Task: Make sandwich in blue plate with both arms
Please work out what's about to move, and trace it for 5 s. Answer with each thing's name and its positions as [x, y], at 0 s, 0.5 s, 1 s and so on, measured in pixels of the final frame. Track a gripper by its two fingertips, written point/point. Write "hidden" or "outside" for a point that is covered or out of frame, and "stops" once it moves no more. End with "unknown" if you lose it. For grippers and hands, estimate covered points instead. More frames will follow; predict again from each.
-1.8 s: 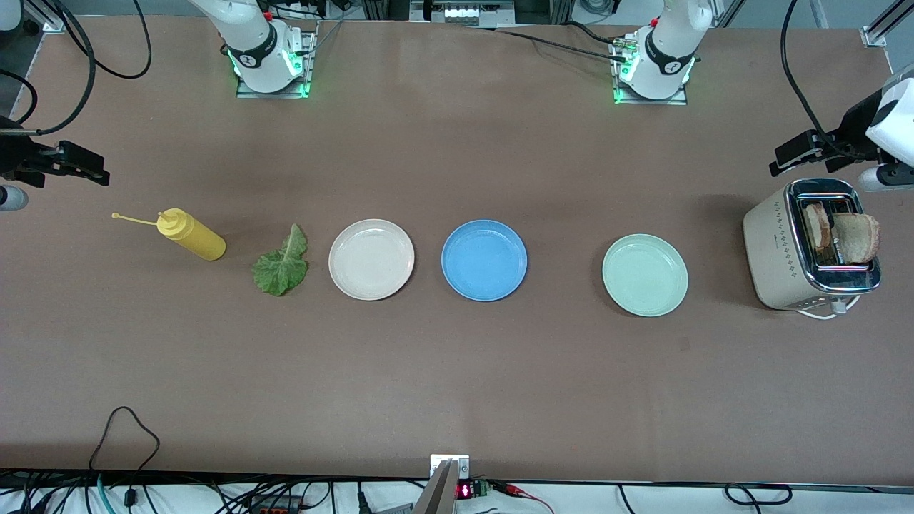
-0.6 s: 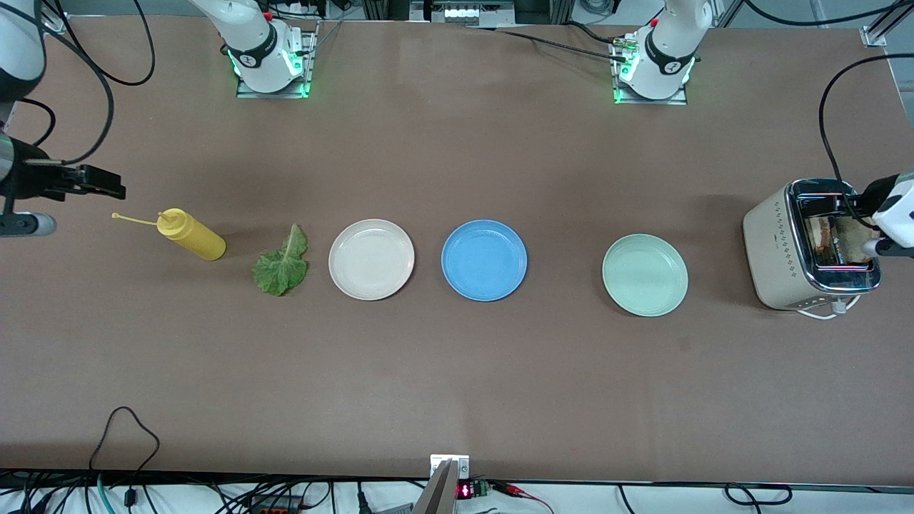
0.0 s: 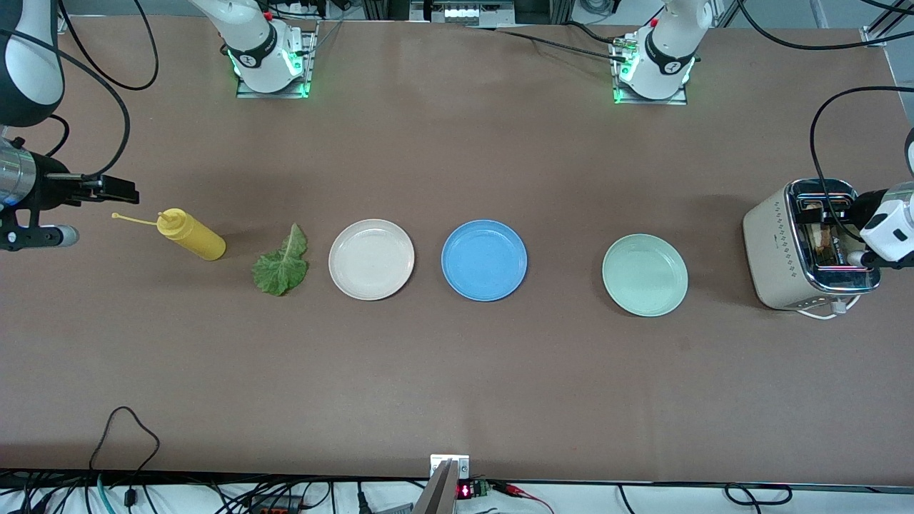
bread slice: [817, 231] [817, 231] [770, 222] [723, 212] [581, 239] [506, 250] [483, 251] [478, 249] [486, 256] stops
robot's left gripper: [797, 221]/[829, 221] [808, 221]/[815, 221] [850, 202]/[855, 202] [752, 191]/[757, 193] [594, 224]/[598, 225] [507, 237]/[510, 237] [487, 236]/[490, 237] [484, 236]/[490, 237] [497, 252]/[523, 256] [557, 248]/[590, 257] [694, 265]/[738, 270]
robot's right gripper: [81, 200]/[134, 198] [85, 198]/[138, 196] [95, 202]/[146, 200] [107, 216]/[157, 214] [150, 241]/[196, 238] [219, 247]/[261, 252] [254, 257]/[292, 264] [257, 250]/[292, 260] [271, 245]/[303, 255] [286, 250]/[291, 251] [270, 254]/[273, 254]

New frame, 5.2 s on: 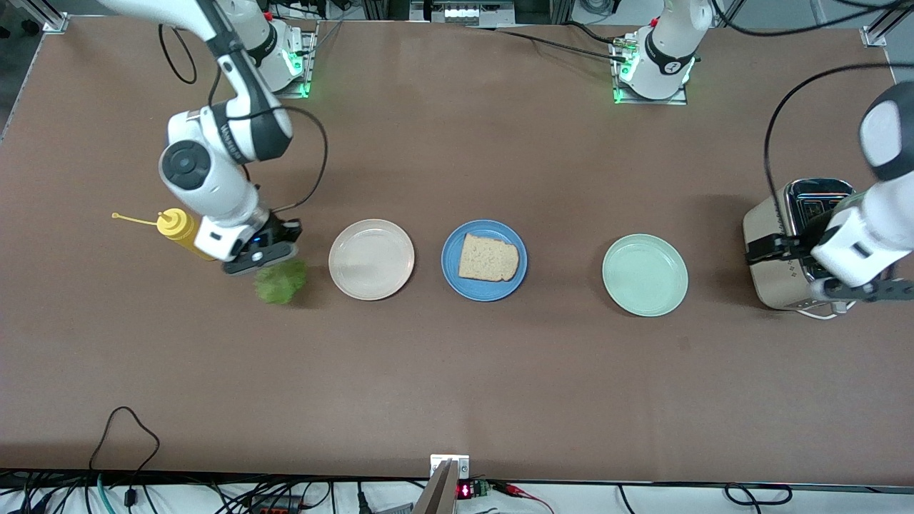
green lettuce leaf: [281, 277] [359, 267] [439, 262] [482, 262] stops
robot's left gripper: [745, 262]/[795, 263] [785, 214]/[842, 215] [773, 199]/[829, 199] [770, 198]/[826, 199] [769, 198]/[825, 199] [768, 198]/[824, 199] [768, 198]/[823, 198] [772, 196]/[828, 196] [782, 193]/[835, 190] [773, 192]/[828, 191] [771, 192]/[826, 191]
robot's right gripper: [281, 252]/[283, 252] [343, 244]/[345, 243] [421, 246]/[422, 244] [462, 250]/[462, 248] [468, 255]/[468, 251] [465, 269]/[472, 242] [426, 270]/[445, 235] [314, 275]/[342, 240] [193, 268]/[221, 229] [116, 246]/[154, 215] [93, 206]/[135, 201]

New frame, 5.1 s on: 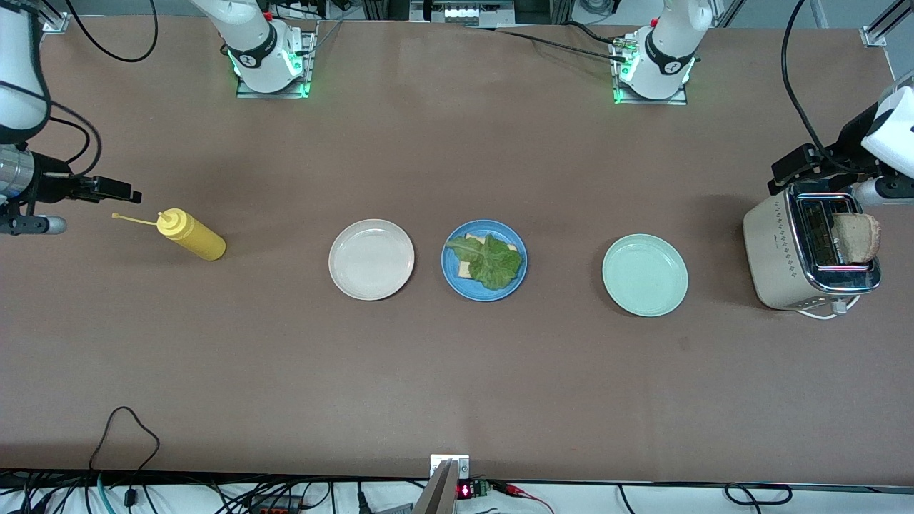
robot's left gripper: [771, 192]/[826, 191] [771, 192]/[826, 191] [771, 192]/[826, 190] [769, 190]/[824, 189] [767, 187]/[821, 186] [758, 183]/[813, 183] [758, 183]/[813, 183] [756, 183]/[811, 183] stops
robot's right gripper: [98, 199]/[137, 199] [115, 178]/[134, 191] [133, 181]/[140, 200] [129, 175]/[137, 189] [137, 182]/[137, 207] [125, 197]/[123, 223] [140, 198]/[137, 224] [157, 202]/[155, 229] [175, 212]/[173, 243] [180, 216]/[178, 249] [190, 222]/[189, 253]

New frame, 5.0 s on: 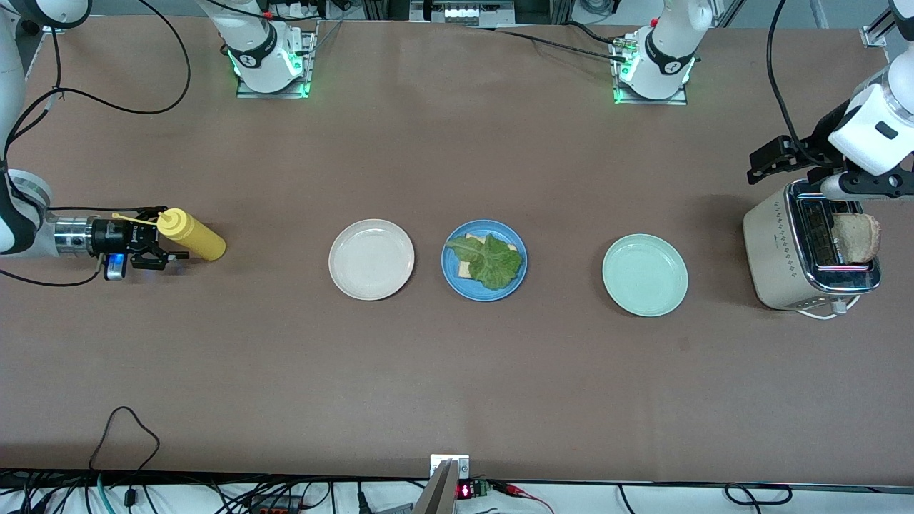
yellow squeeze bottle: [191, 234] [191, 234] [192, 236] [196, 236] [200, 242] [224, 238] [294, 241] [372, 251] [412, 257] [410, 261] [405, 259]
robot's right gripper: [190, 221]/[188, 253] [196, 223]/[196, 255] [202, 225]/[202, 251] [206, 228]/[207, 247] [208, 235]/[211, 255] [230, 230]/[239, 252] [291, 234]/[300, 258] [381, 247]/[386, 271] [423, 252]/[427, 274] [411, 256]/[417, 278] [399, 252]/[407, 273]

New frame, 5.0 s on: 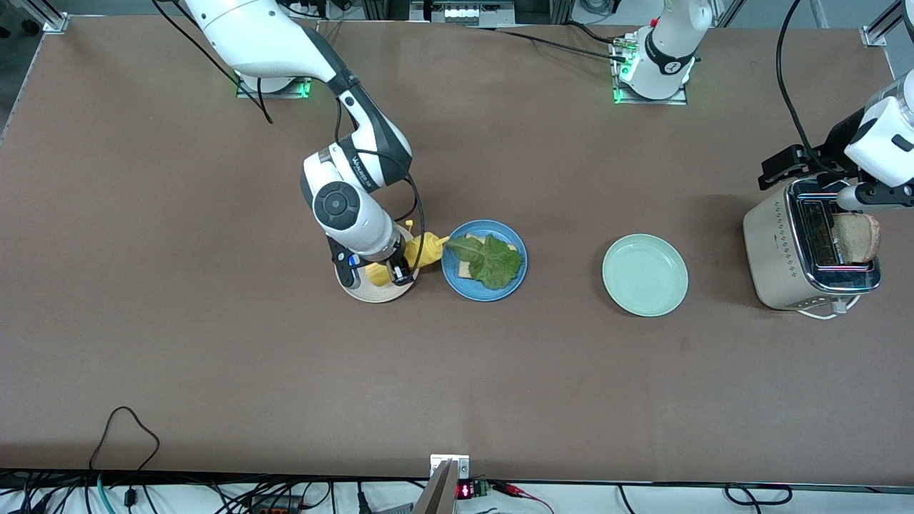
yellow squeeze bottle: [404, 260] [410, 251] [402, 257] [374, 265] [287, 237] [234, 222] [194, 211] [182, 210] [184, 215] [185, 220] [189, 223]
robot's left gripper: [761, 187]/[815, 185] [761, 186]/[815, 185] [761, 186]/[815, 185] [758, 186]/[812, 185] [758, 186]/[812, 186] [786, 199]/[837, 194] [822, 210]/[868, 201] [863, 223]/[909, 223] [844, 227]/[884, 229] [847, 227]/[868, 228] [857, 229]/[863, 229]
robot's right gripper: [400, 252]/[408, 274] [404, 245]/[412, 265] [395, 251]/[403, 271] [369, 258]/[376, 280] [280, 233]/[291, 254] [199, 208]/[213, 224] [173, 206]/[184, 217] [193, 204]/[197, 223] [198, 206]/[201, 226] [193, 210]/[195, 230] [201, 215]/[203, 234]

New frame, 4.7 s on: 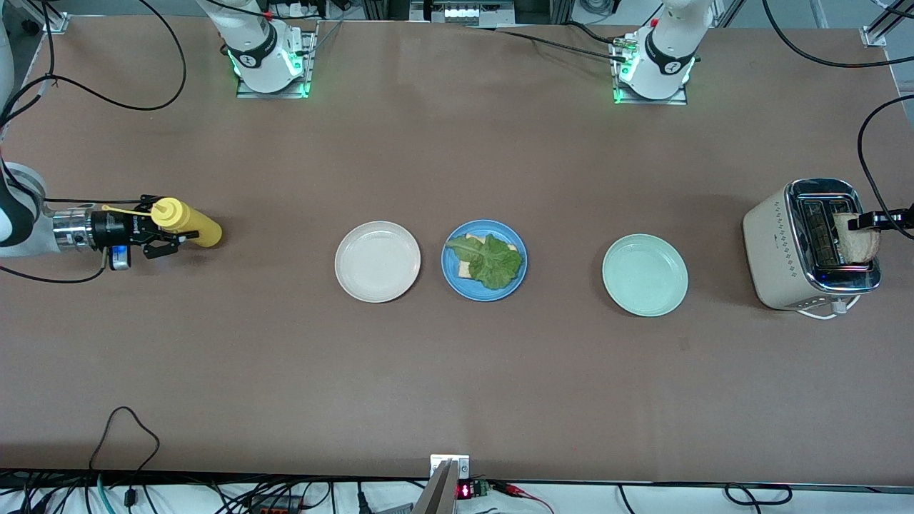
bread slice: [854, 238] [869, 234] [857, 210] [712, 227] [632, 231] [555, 235] [479, 238] [471, 245] [477, 251] [483, 256] [488, 261]
robot's left gripper: [849, 228]/[859, 228] [881, 223]/[886, 223] [877, 196]/[882, 197] [726, 216]/[730, 218] [580, 212]/[584, 213] [494, 200]/[498, 201] [476, 226]/[480, 226] [476, 232]/[480, 233] [481, 238]/[485, 239] [493, 249]/[497, 250] [494, 250]/[497, 251]
robot's right gripper: [197, 213]/[199, 233] [201, 215]/[203, 234] [196, 214]/[198, 232] [196, 211]/[198, 235] [189, 206]/[194, 237] [180, 202]/[184, 233] [173, 199]/[176, 230] [173, 207]/[176, 237] [174, 214]/[176, 243] [157, 211]/[159, 240] [140, 204]/[142, 233]

